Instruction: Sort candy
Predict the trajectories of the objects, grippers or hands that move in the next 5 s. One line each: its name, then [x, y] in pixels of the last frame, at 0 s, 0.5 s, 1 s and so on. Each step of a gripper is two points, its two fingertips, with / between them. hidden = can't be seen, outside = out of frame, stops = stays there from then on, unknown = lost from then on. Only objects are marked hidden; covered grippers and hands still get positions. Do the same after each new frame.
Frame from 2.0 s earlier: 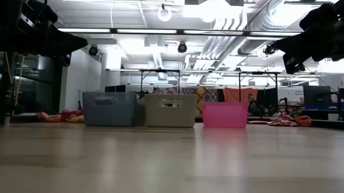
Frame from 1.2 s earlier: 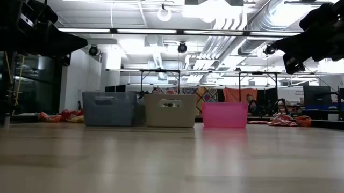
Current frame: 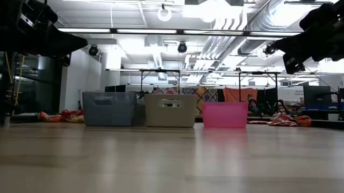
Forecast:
robot's left gripper: [87, 44]/[87, 44] [87, 44]/[87, 44] [87, 44]/[87, 44] [87, 44]/[87, 44] [87, 44]/[87, 44] [84, 3]/[84, 3] [109, 7]/[109, 1] [101, 49]/[111, 44] [68, 82]/[79, 83] [60, 96]/[70, 98] [55, 108]/[68, 110]

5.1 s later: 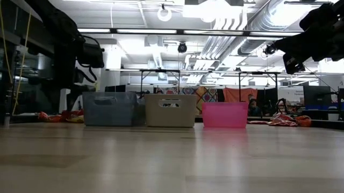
red candy packet: [67, 115] [67, 115] [71, 108] [91, 75] [109, 48] [127, 36] [132, 34] [134, 33] stops
robot's left gripper: [58, 109]/[70, 112] [62, 113]/[73, 115] [69, 114]/[70, 114] [91, 69]/[91, 69] [111, 48]/[111, 48] [128, 36]/[128, 36] [133, 33]/[133, 33] stops

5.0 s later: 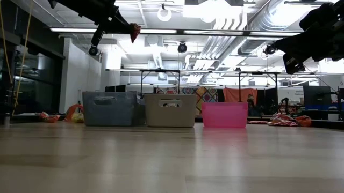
red candy packet: [135, 32] [150, 47] [174, 78] hidden hidden hidden hidden hidden hidden hidden hidden
robot's left gripper: [134, 32]/[134, 32] [149, 47]/[149, 47] [169, 80]/[170, 79] [157, 71]/[163, 61] [17, 14]/outside outside outside outside outside outside [128, 9]/[128, 8]

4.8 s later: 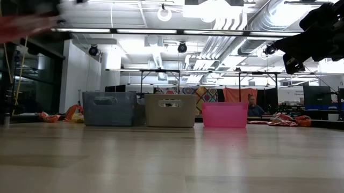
orange-red candy packet: [74, 111] [74, 111] [74, 111] [74, 111] [74, 111] [74, 111] [74, 111] [74, 111] [74, 111] [78, 109] [98, 75]
robot's left gripper: [45, 17]/[45, 16] [162, 42]/[162, 42] [165, 70]/[167, 68] [136, 50]/[141, 36] outside [79, 67]/[84, 69] [86, 83]/[98, 83] [79, 106]/[92, 103] [79, 113]/[91, 109] [88, 107]/[89, 107] [97, 72]/[97, 72]

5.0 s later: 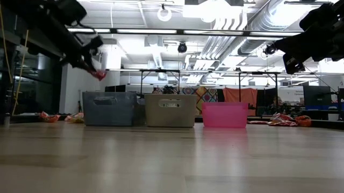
orange-red candy packet: [98, 75] [113, 52] [135, 47] [182, 47] hidden hidden hidden hidden hidden hidden hidden
robot's left gripper: [97, 72]/[97, 72] [113, 51]/[113, 51] [137, 46]/[137, 46] [179, 48]/[179, 48] [173, 76]/[178, 72] [161, 34]/[166, 19] [137, 16]/outside [140, 16]/outside [135, 29]/[138, 11] [121, 45]/[125, 30] [118, 49]/[121, 35]
robot's right gripper: [275, 46]/[275, 46] [275, 46]/[275, 46] [275, 46]/[275, 46] [275, 46]/[275, 46] [275, 46]/[275, 46] [275, 46]/[275, 46] [275, 31]/[275, 31] [269, 9]/[269, 9] [270, 10]/[270, 18] [301, 19]/[290, 49] outside

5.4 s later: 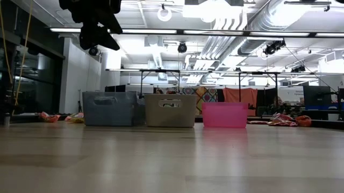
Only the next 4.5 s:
red candy packet: hidden hidden hidden [204, 40] [188, 55] [172, 71] hidden hidden hidden hidden
robot's left gripper: [118, 49]/[121, 35] [118, 49]/[121, 35] [114, 20]/[115, 3] [113, 14]/outside [113, 15]/[115, 1] stops
robot's right gripper: outside outside [337, 35]/[336, 36] [187, 29]/[187, 29] [168, 48]/[168, 48] [166, 64]/[168, 66] [159, 60]/[167, 66] [175, 60]/[179, 68] [228, 64]/[230, 74] [274, 74]/[277, 90]

